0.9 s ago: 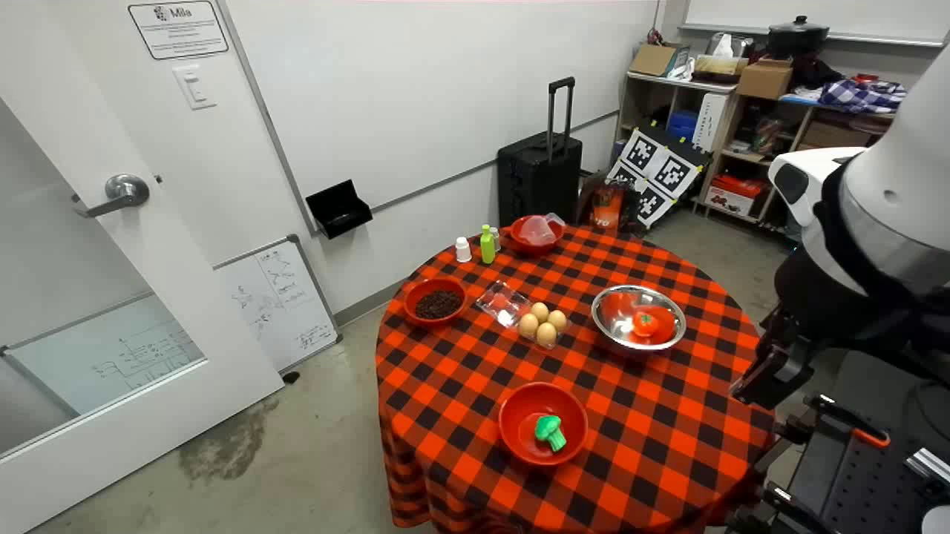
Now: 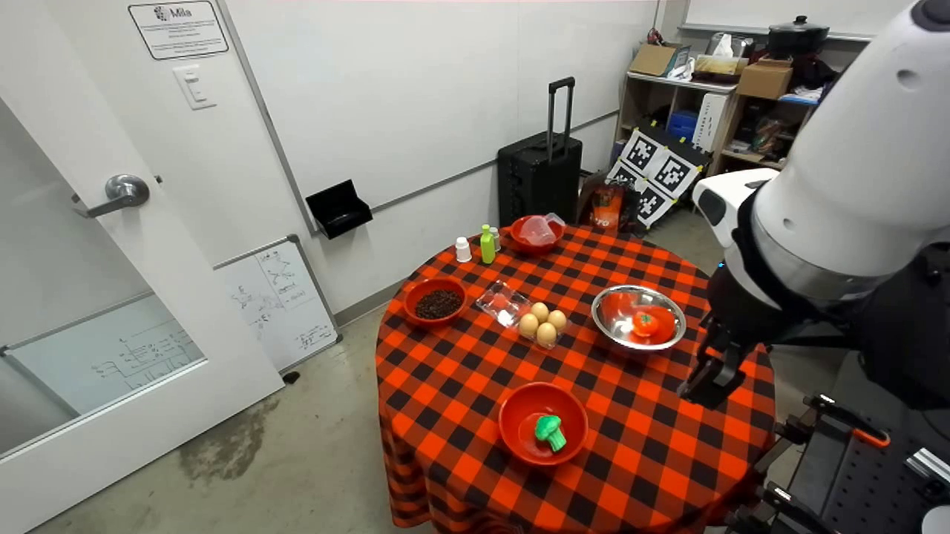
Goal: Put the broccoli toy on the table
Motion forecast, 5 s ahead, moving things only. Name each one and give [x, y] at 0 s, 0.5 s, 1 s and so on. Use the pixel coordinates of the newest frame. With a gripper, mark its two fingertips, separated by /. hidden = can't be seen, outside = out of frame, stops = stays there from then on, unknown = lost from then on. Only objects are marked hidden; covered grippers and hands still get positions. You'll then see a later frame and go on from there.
gripper: [705, 326]/[684, 388] [637, 335]/[623, 394] [592, 339]/[579, 390] [565, 352]/[552, 398] [559, 378]/[545, 422] [562, 392]/[549, 435] [565, 401]/[551, 445] [563, 409]/[550, 453] [556, 409]/[545, 452] [551, 415]/[543, 446] [548, 414]/[541, 438]

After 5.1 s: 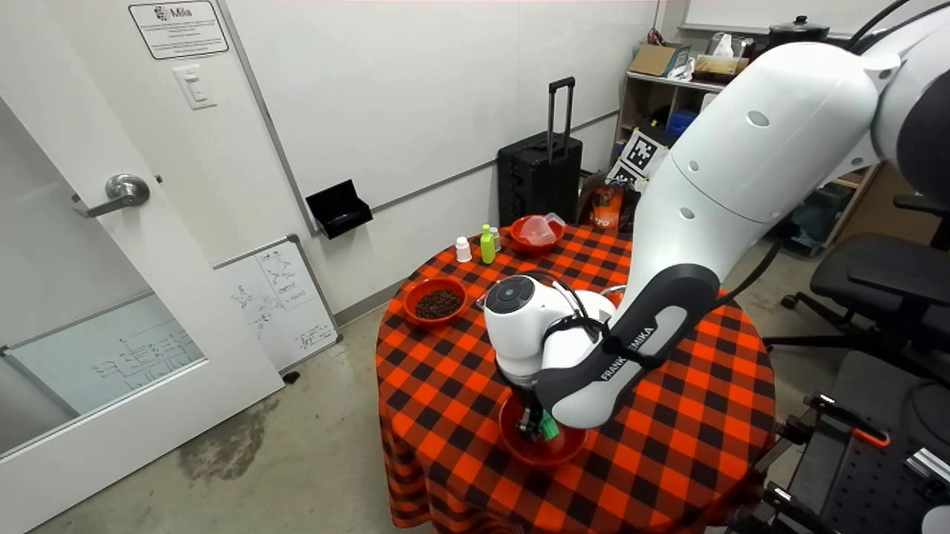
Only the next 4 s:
green broccoli toy: [545, 421] [550, 381] [607, 368] [638, 371] [634, 377] [619, 386] [615, 393] stops
gripper: [545, 408]/[538, 433] [547, 367]/[537, 391] [606, 353]/[594, 375] [649, 361]/[635, 381] [636, 362]/[621, 382] [625, 377]/[611, 395] [624, 378]/[604, 401] [627, 366]/[600, 395] [625, 349]/[597, 378]

